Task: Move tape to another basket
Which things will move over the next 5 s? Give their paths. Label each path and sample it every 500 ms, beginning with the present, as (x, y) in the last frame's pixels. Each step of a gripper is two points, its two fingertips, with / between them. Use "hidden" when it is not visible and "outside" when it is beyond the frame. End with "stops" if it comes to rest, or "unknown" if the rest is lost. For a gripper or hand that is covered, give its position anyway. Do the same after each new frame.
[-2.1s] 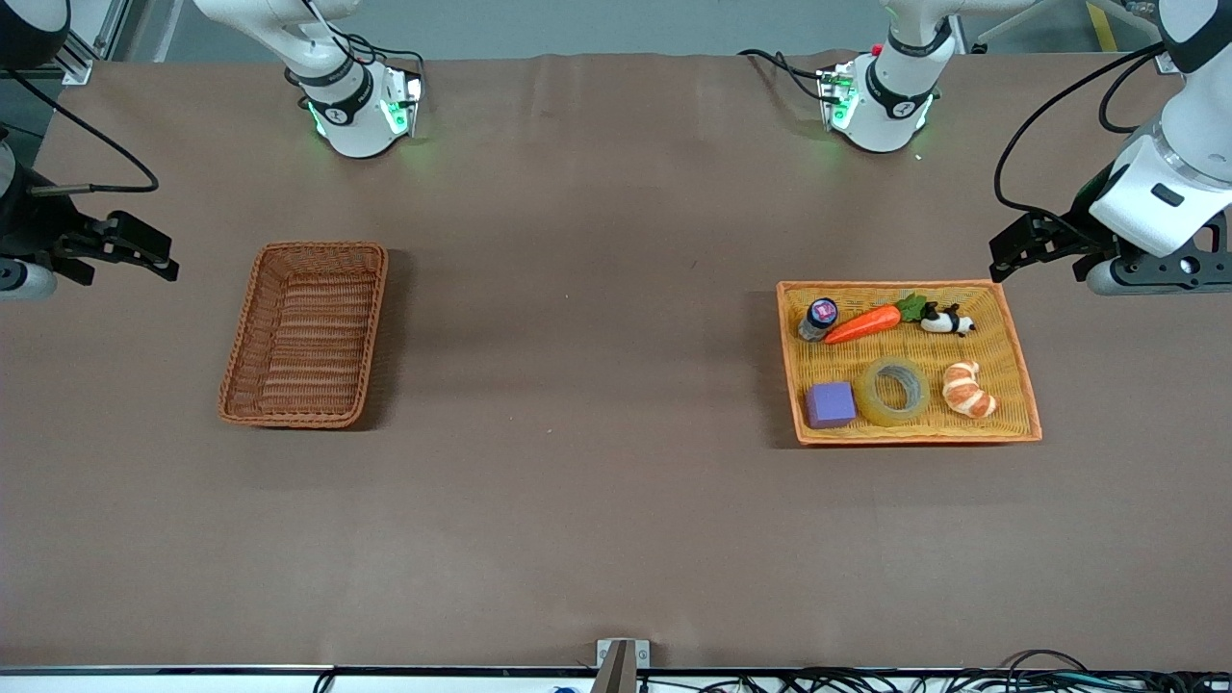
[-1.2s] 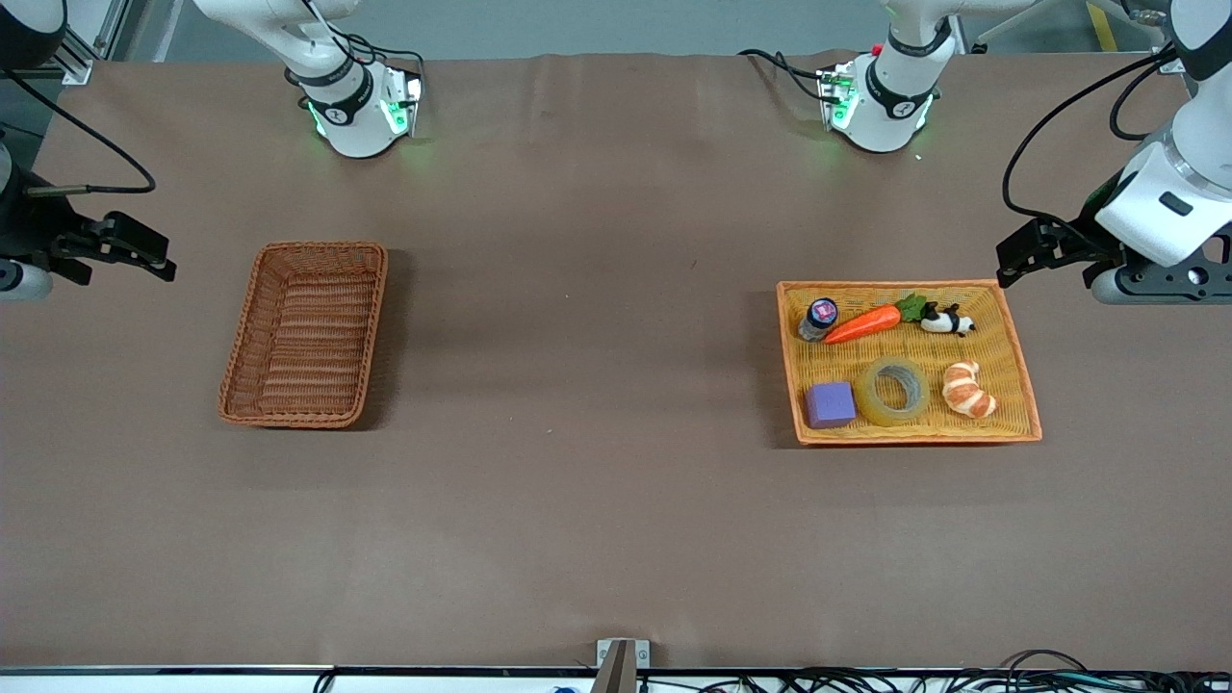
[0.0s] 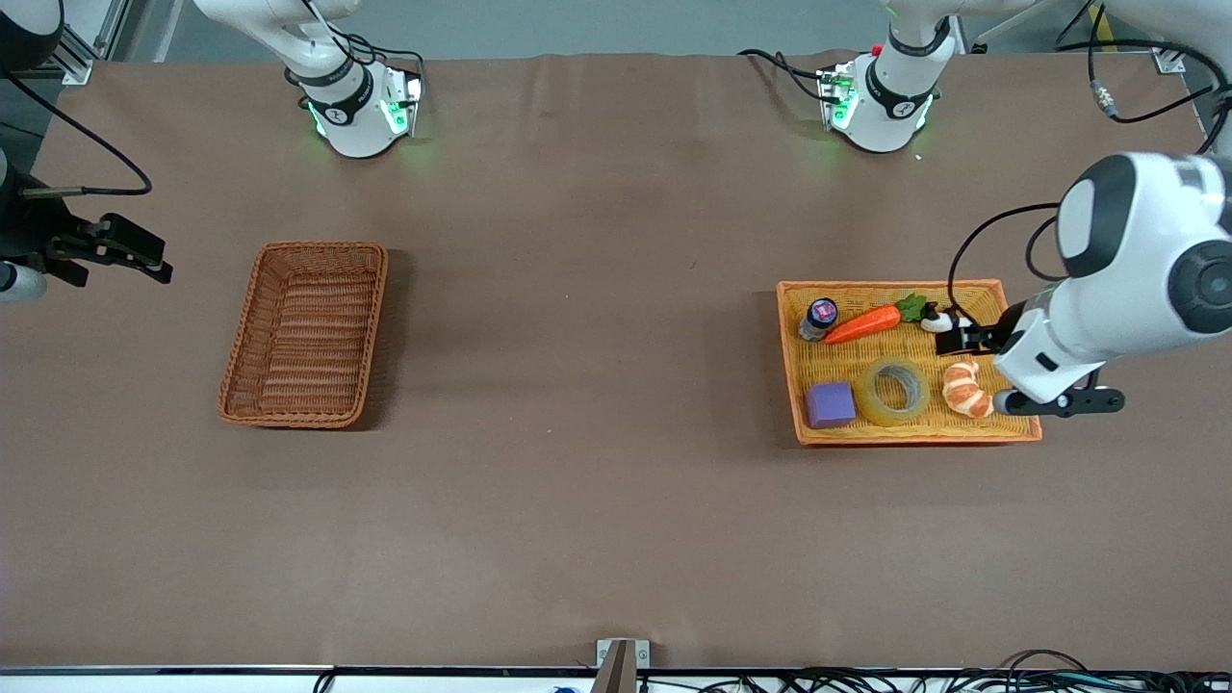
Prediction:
yellow tape roll: (889, 391) (889, 391) (889, 391) (900, 384) (918, 373) (859, 362) (742, 351) (630, 333) (572, 335) (560, 334) (547, 334)
robot's left gripper: (943, 350)/(1007, 347) (910, 365)/(963, 362) (898, 383)/(942, 380) (913, 386)/(935, 384) (940, 370)/(952, 369) (904, 361)/(918, 361) (774, 352)/(788, 353) (647, 330)/(660, 333) (596, 335)/(607, 337) (553, 339)/(564, 342) (547, 326)/(563, 331)
robot's right gripper: (89, 279)/(166, 276) (88, 280)/(165, 277) (88, 279)/(165, 276) (83, 278)/(160, 276) (84, 278)/(160, 276) (84, 278)/(161, 276) (84, 278)/(161, 276) (85, 278)/(161, 276) (88, 282)/(164, 280) (107, 303)/(181, 301) (142, 322)/(214, 317)

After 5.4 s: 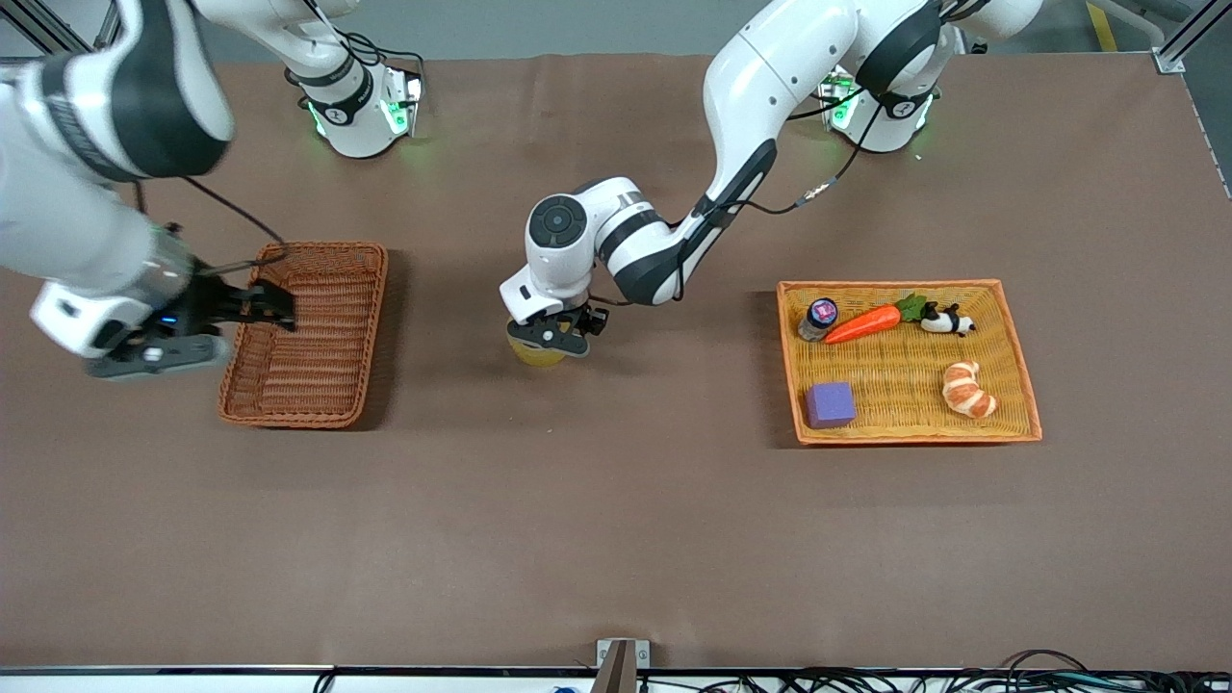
yellow tape roll: (537, 333) (537, 333) (539, 334) (542, 334) (549, 326) (549, 317) (426, 328) (342, 333) (310, 328) stops
robot's left gripper: (549, 324)/(580, 332) (593, 348)/(653, 355) (715, 353)/(785, 356) (817, 338)/(894, 342) (906, 282)/(983, 278) (950, 286)/(1025, 283) (960, 299)/(1035, 298) (954, 301)/(1028, 300) (957, 303)/(1031, 302) stops
robot's right gripper: (223, 337)/(291, 325) (401, 332)/(460, 325) (488, 319)/(539, 314) (506, 322)/(552, 315) (518, 316)/(542, 313) (521, 315)/(531, 314) (413, 330)/(426, 330) (277, 330)/(290, 328) (267, 329)/(279, 328) (251, 344)/(286, 339) (172, 363)/(239, 354)

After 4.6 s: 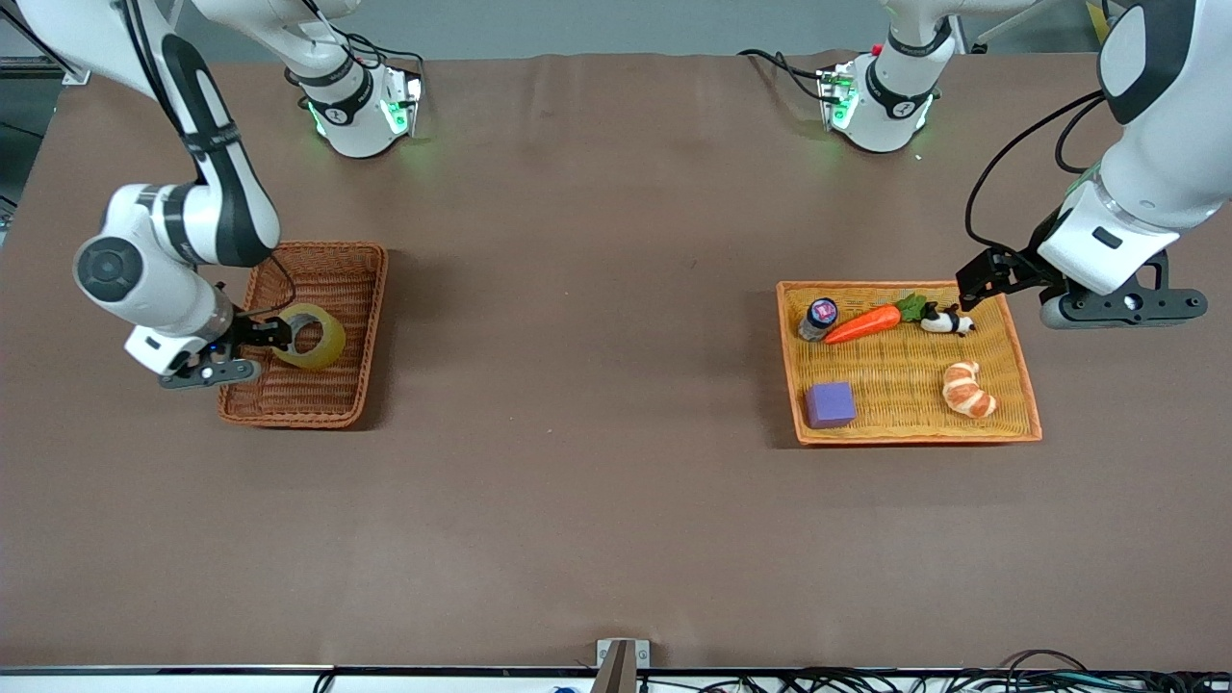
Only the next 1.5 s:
robot's right gripper: (237, 351)/(280, 345) (155, 362)/(225, 351) (61, 299)/(142, 291) (61, 281)/(141, 273)

